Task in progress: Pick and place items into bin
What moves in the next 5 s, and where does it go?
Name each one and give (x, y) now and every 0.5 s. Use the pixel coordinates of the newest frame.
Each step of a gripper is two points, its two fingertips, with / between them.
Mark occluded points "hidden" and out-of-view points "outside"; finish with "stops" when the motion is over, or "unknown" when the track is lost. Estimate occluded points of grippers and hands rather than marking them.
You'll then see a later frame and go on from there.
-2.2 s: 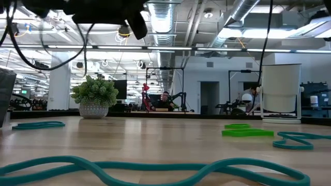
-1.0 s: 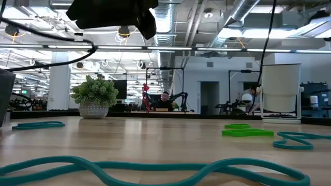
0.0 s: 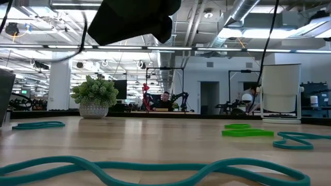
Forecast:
teal rubber band: (39, 125) (39, 125) (39, 125) (39, 125) (39, 125) (39, 125) (40, 126) (54, 120) (28, 92) hidden hidden
robot's left gripper: outside (91, 4)/outside (84, 70)/(83, 69) (69, 99)/(66, 99) (63, 116)/(61, 116) (55, 126)/(54, 126) (59, 125)/(57, 125) (73, 119)/(73, 119) (26, 24)/(26, 24) outside outside
robot's right gripper: (93, 37)/(99, 43) outside outside (221, 37)/(222, 41) (222, 38)/(223, 42) (224, 37)/(225, 41) (222, 39)/(223, 43) (219, 41)/(221, 45) (221, 46)/(222, 49) (225, 53)/(227, 56) (220, 57)/(222, 59)

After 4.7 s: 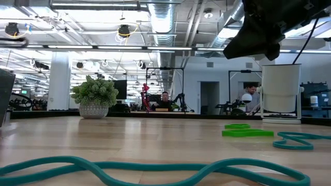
robot's left gripper: outside outside outside outside outside outside outside outside (56, 23)/(48, 22) (89, 36)/(84, 35) (94, 35)/(89, 35)
robot's right gripper: (223, 54)/(225, 57) (218, 58)/(221, 61) (216, 62)/(218, 64) (216, 62)/(219, 65) (217, 61)/(219, 64) (217, 61)/(220, 64) (205, 106)/(208, 106) (222, 79)/(222, 81) (306, 104)/(302, 105) (297, 128)/(295, 126) (297, 139)/(296, 138)

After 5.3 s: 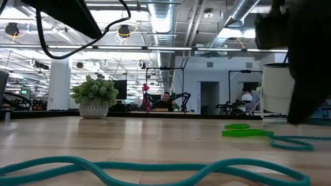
teal rubber band: (298, 135) (174, 92) (146, 85) (126, 78) (126, 71) (127, 75) hidden hidden hidden hidden hidden
robot's left gripper: (102, 36)/(99, 37) (131, 26)/(130, 26) (138, 27)/(136, 24) (137, 41)/(135, 39) (136, 42)/(136, 42) (105, 57)/(105, 57) (71, 11)/(71, 11) outside outside outside outside
robot's right gripper: (291, 126)/(291, 126) (189, 49)/(189, 49) (142, 54)/(142, 54) (137, 36)/(137, 36) (131, 22)/(131, 22) (143, 47)/(143, 47) (153, 71)/(158, 74) (160, 81)/(168, 83) (160, 81)/(167, 83) (159, 81)/(166, 83) (148, 85)/(155, 87)

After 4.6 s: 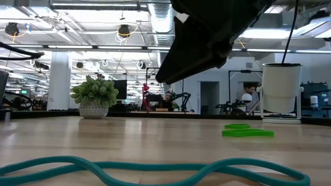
teal rubber band: (153, 172) (153, 172) (153, 172) (153, 172) (157, 170) (133, 76) (122, 26) (134, 48) (122, 25) (117, 12) (119, 11)
robot's left gripper: outside outside outside outside outside outside outside (106, 1)/outside (106, 1)/outside (103, 5)/outside (102, 4)/(102, 1)
robot's right gripper: (158, 81)/(165, 83) (145, 81)/(151, 84) (154, 60)/(154, 73) (69, 124)/(87, 124) (72, 176)/(93, 164) (94, 109)/(95, 109) outside (123, 22)/(123, 22) (114, 8)/(114, 8) outside outside

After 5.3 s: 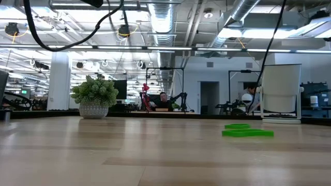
teal rubber band: (120, 14) (131, 31) (140, 37) hidden hidden hidden hidden hidden hidden hidden hidden
lime green rubber band: (248, 133) (248, 133) (248, 133) (248, 133) (248, 133) (248, 133) (248, 133) (248, 133) (248, 133) (248, 133) (239, 127)
dark grey bin: (2, 93) (2, 93) (2, 93) (2, 93) (2, 93) (2, 93) (2, 93) (3, 93) (5, 95) (8, 97) (11, 98)
robot's left gripper: (101, 3)/(101, 3) (97, 5)/(97, 5) outside outside outside outside outside outside outside outside outside
robot's right gripper: outside outside (143, 37)/(145, 39) (146, 48)/(152, 52) (155, 77)/(160, 77) (150, 75)/(156, 76) (149, 75)/(155, 76) (148, 74)/(154, 75) (148, 74)/(154, 75) (160, 88)/(166, 89) (240, 120)/(242, 115)

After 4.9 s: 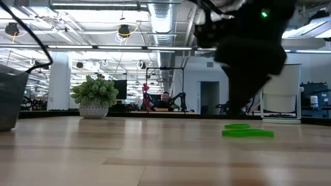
lime green rubber band: (248, 133) (205, 105) (162, 76) (119, 48) (105, 37) (98, 30) (97, 26) (94, 20) (73, 10) hidden hidden
robot's left gripper: outside (20, 8)/outside outside outside (56, 0)/outside outside (87, 16)/(88, 15) (87, 16)/(88, 15) (87, 16)/(87, 16) (42, 27)/(42, 27) outside
robot's right gripper: (230, 116)/(232, 112) (242, 134)/(243, 130) (221, 132)/(221, 131) (121, 40)/(121, 40) (100, 19)/(100, 19) (103, 27)/(103, 27) (100, 17)/(100, 17) (96, 7)/(96, 7) (95, 11)/(98, 13) (135, 66)/(141, 69) (160, 104)/(166, 105)

